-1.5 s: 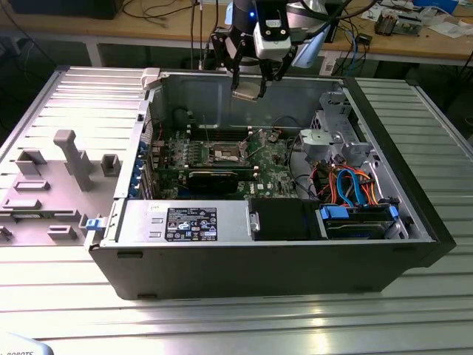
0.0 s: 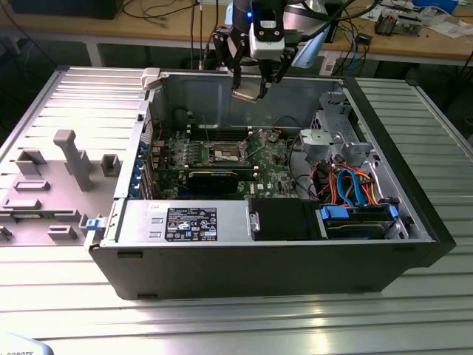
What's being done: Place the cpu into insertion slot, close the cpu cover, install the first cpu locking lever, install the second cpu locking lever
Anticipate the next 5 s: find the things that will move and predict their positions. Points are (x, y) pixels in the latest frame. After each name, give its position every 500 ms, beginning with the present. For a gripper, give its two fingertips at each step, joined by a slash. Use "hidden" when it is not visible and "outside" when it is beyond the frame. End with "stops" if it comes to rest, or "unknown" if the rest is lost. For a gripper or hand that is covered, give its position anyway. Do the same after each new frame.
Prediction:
gripper: (260, 96)/(238, 89) (260, 97)/(239, 90) (261, 99)/(239, 92) (261, 101)/(239, 94) (260, 101)/(239, 94) (259, 103)/(239, 94) (259, 104)/(240, 94) stops

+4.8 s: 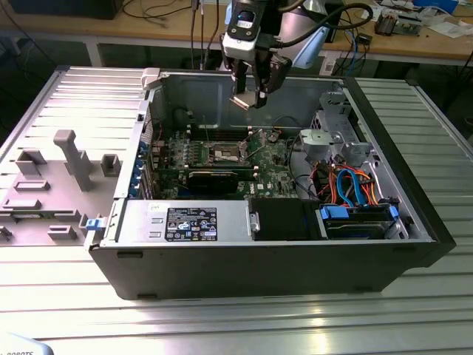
gripper: (258, 106)/(241, 95) (257, 107)/(242, 96) (256, 108)/(242, 96) (256, 108)/(243, 96) (255, 110)/(243, 97) (254, 111)/(244, 98) (253, 112)/(244, 99) (252, 113)/(244, 100) (250, 115)/(245, 101) (248, 116)/(245, 102) (246, 117)/(244, 103)

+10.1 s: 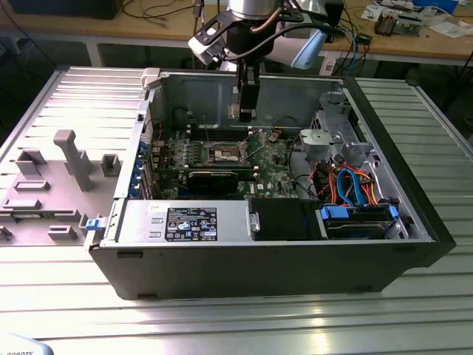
square silver CPU: (242, 111) (242, 111) (242, 111) (242, 112) (242, 113) (242, 114) (242, 117) (242, 119) stops
gripper: (244, 121)/(243, 107) (244, 121)/(243, 107) (244, 121)/(243, 107) (244, 122)/(243, 108) (244, 122)/(243, 109) (244, 124)/(243, 110) (244, 127)/(243, 113) stops

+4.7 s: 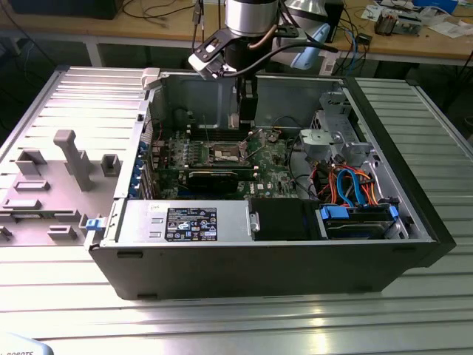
square silver CPU: (242, 121) (241, 121) (240, 124) (238, 127) (235, 130) (234, 133) (232, 134) (231, 136) (230, 138) stops
gripper: (244, 131)/(242, 117) (243, 131)/(242, 117) (242, 134)/(240, 120) (238, 136)/(237, 122) (237, 140)/(235, 126) (235, 142)/(234, 128) (234, 143)/(233, 130) (233, 146)/(232, 133) stops

